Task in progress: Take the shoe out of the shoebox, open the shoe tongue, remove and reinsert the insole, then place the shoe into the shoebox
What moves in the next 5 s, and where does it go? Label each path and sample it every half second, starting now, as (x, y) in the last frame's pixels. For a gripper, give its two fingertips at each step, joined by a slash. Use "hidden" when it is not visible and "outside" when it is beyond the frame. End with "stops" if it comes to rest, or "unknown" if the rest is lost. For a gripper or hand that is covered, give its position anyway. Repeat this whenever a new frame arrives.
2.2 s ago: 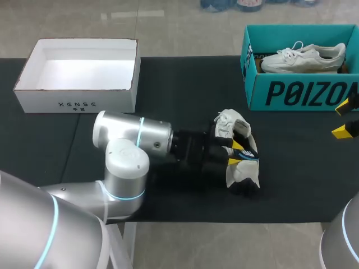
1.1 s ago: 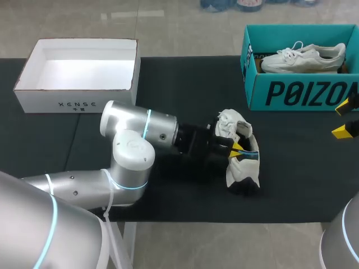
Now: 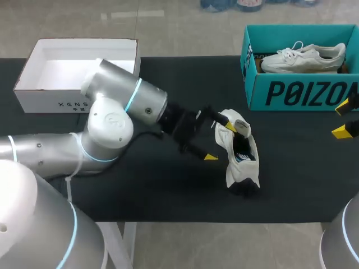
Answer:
robot's left gripper: (234, 133)/(218, 158) (233, 135)/(210, 154) (235, 136)/(210, 153) (249, 138)/(222, 149) (242, 149)/(236, 151) (243, 157)/(243, 157) (244, 161)/(244, 161) (242, 162)/(242, 162) (244, 169)/(244, 169) (244, 159)/(244, 159) (246, 143)/(246, 143)

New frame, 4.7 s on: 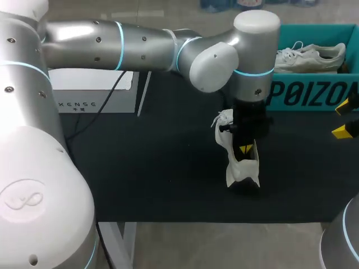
robot's left gripper: (244, 151)/(244, 151) (246, 141)/(246, 141) (246, 145)/(233, 148) (254, 138)/(228, 144) (251, 124)/(224, 131) (243, 119)/(228, 123) (238, 136)/(238, 136) (235, 143)/(235, 143) (244, 150)/(239, 154) (250, 144)/(231, 160) (246, 153)/(239, 174)

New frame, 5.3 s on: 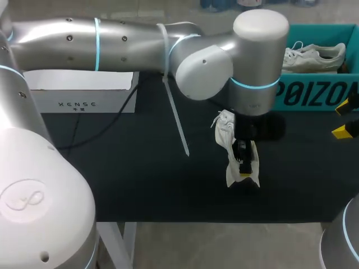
white sneaker with black accents: (238, 150) (238, 150) (238, 150) (238, 150) (238, 151) (238, 151) (234, 147) (228, 142) (211, 133) (186, 121) (176, 116)
black and blue insole: (240, 151) (240, 151) (240, 151) (240, 152) (240, 152) (240, 152) (235, 149) (229, 144) hidden hidden hidden
robot's left gripper: (243, 152)/(245, 175) (245, 157)/(250, 180) (248, 160)/(252, 182) (250, 165)/(253, 179) (250, 164)/(253, 181) (247, 168)/(249, 177) (246, 173)/(246, 174) (238, 166)/(238, 168) (214, 152)/(213, 154) (180, 138)/(179, 140) (171, 136)/(170, 138)

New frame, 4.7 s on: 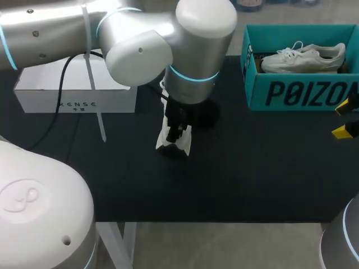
white sneaker with black accents: (176, 116) (177, 116) (166, 98) (151, 75) (114, 66) (81, 59) (70, 58) (71, 60) (73, 66) (76, 73) (78, 82)
black and blue insole: hidden hidden hidden hidden hidden (78, 64) (68, 63) (69, 65) (71, 69) (74, 76) (76, 85)
robot's left gripper: (174, 136)/(174, 138) (170, 136)/(170, 138) (159, 122)/(158, 124) (126, 93)/(124, 94) (73, 72)/(71, 73) (34, 59)/(32, 60) (21, 53)/(19, 53) (27, 52)/(25, 52) (28, 53)/(26, 53) (35, 61)/(33, 61) (37, 73)/(35, 73)

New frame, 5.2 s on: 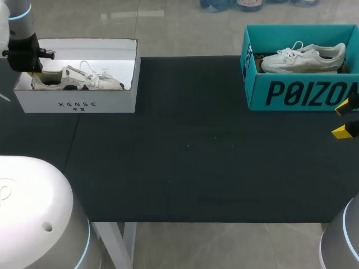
robot's left gripper: (37, 77)/(35, 76) (40, 80)/(36, 80) (51, 66)/(28, 68) (74, 59)/(48, 70) (92, 73)/(73, 93) (97, 78)/(86, 99) stops
robot's right gripper: (334, 135)/(337, 115) (334, 135)/(337, 115) (334, 135)/(337, 115) (334, 135)/(337, 115) (334, 135)/(337, 115) (334, 135)/(337, 115) (334, 135)/(337, 115) (341, 124)/(349, 103) (332, 82)/(354, 69) (324, 69)/(347, 59) (323, 60)/(348, 58)

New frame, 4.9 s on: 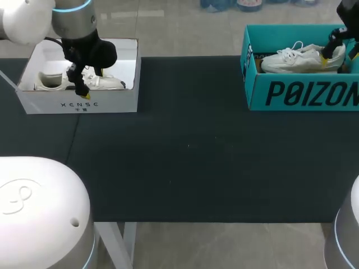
robot's right gripper: (323, 63)/(348, 59) (325, 54)/(351, 55) (330, 51)/(355, 53) (328, 48)/(353, 50) (328, 45)/(353, 44) (328, 47)/(354, 46) (331, 47)/(355, 46) (330, 47)/(354, 47) (330, 51)/(353, 51) (328, 53)/(351, 52) (336, 54)/(346, 54)

